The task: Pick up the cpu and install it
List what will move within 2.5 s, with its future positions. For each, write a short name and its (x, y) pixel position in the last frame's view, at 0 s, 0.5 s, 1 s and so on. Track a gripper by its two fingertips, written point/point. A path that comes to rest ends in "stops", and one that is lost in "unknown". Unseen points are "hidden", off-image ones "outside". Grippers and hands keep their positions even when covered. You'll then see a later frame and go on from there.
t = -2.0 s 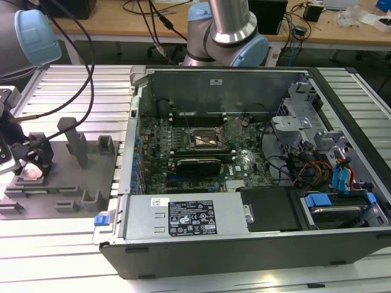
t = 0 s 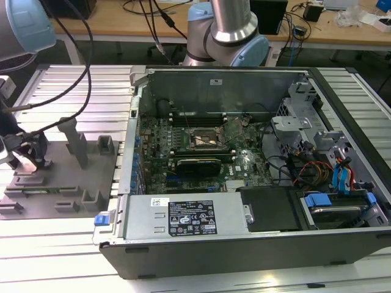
silver square CPU: (26, 168) (23, 165) (20, 161) (17, 157) (14, 153) (11, 149)
gripper: (41, 166)/(19, 167) (39, 163)/(17, 164) (36, 160)/(14, 160) (34, 156)/(11, 157) (31, 152)/(9, 153) (28, 148)/(5, 149)

